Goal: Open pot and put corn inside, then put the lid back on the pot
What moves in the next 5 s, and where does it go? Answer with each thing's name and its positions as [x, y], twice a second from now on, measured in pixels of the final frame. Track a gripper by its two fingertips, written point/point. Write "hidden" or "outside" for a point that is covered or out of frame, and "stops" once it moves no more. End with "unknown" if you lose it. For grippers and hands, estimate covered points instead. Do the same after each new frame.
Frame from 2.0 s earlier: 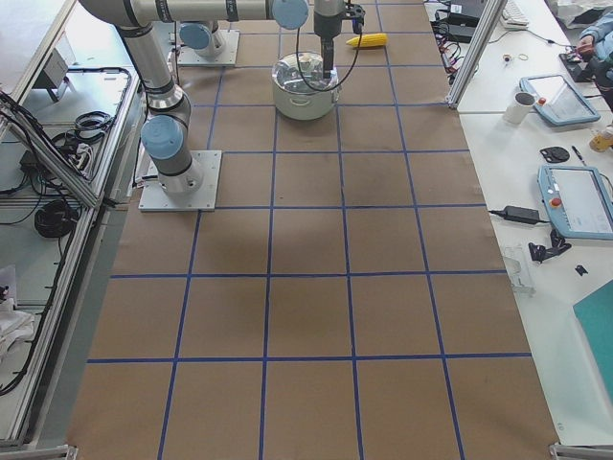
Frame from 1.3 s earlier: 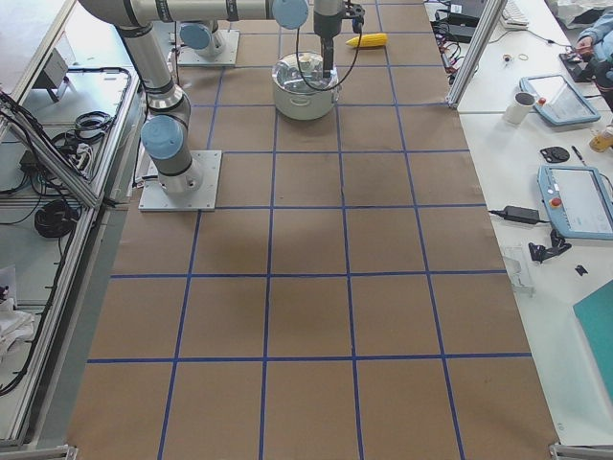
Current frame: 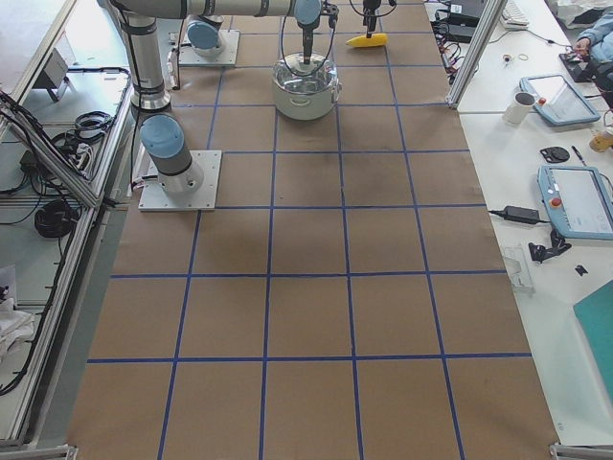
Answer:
yellow corn cob: [368, 40] [368, 40] [369, 40] [368, 35] [367, 19] [364, 12] [355, 17] [343, 25] [331, 33] [320, 44] [310, 57]
glass pot lid: [305, 73] [305, 73] [305, 73] [305, 73] [305, 73] [307, 66] [312, 67] [318, 76] [324, 84] stops
robot's left gripper: [364, 24]/[367, 35] [363, 35]/[366, 47] [363, 39]/[366, 49] [365, 39]/[366, 45] [366, 20]/[367, 26] [359, 14]/[361, 19] [353, 16]/[355, 20] [342, 18]/[344, 23] [330, 32]/[332, 37] [312, 51]/[313, 57] [300, 62]/[301, 68]
robot's right gripper: [308, 48]/[307, 63] [306, 54]/[305, 68] [304, 56]/[304, 69] [304, 58]/[303, 69] [304, 59]/[303, 67] [305, 54]/[304, 62] [311, 50]/[310, 59] [318, 57]/[318, 66] [323, 69]/[324, 79] stops

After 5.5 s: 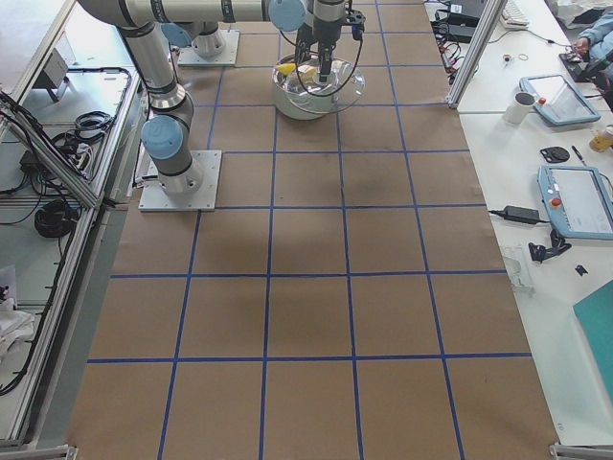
yellow corn cob: [300, 69] [302, 74] [304, 79] [306, 83] stops
glass pot lid: [325, 86] [321, 79] [318, 72] [315, 66] [312, 68] [308, 70] [305, 71] stops
robot's left gripper: [296, 64]/[297, 72] [303, 44]/[306, 59] [324, 9]/[329, 24] outside/[334, 6] outside stops
robot's right gripper: [322, 70]/[323, 80] [322, 70]/[323, 80] [318, 64]/[319, 74] [314, 53]/[314, 61] [308, 54]/[308, 62] [305, 56]/[305, 65] stops

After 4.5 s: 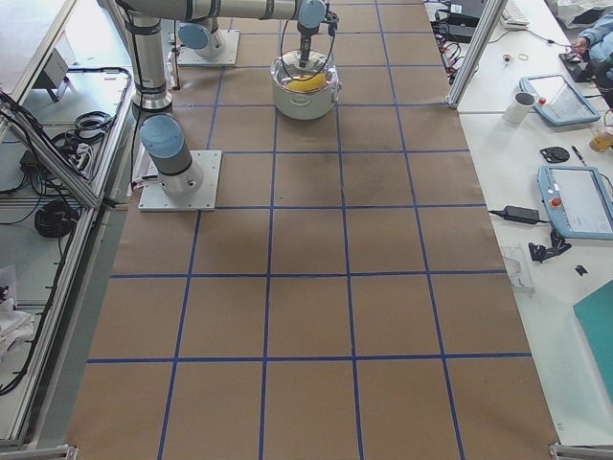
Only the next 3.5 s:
robot's right gripper: [303, 58]/[302, 66] [302, 58]/[302, 67] [303, 53]/[302, 68] [306, 48]/[306, 63] [314, 46]/[314, 62] [323, 57]/[323, 76] [323, 60]/[323, 80] [323, 62]/[324, 81]

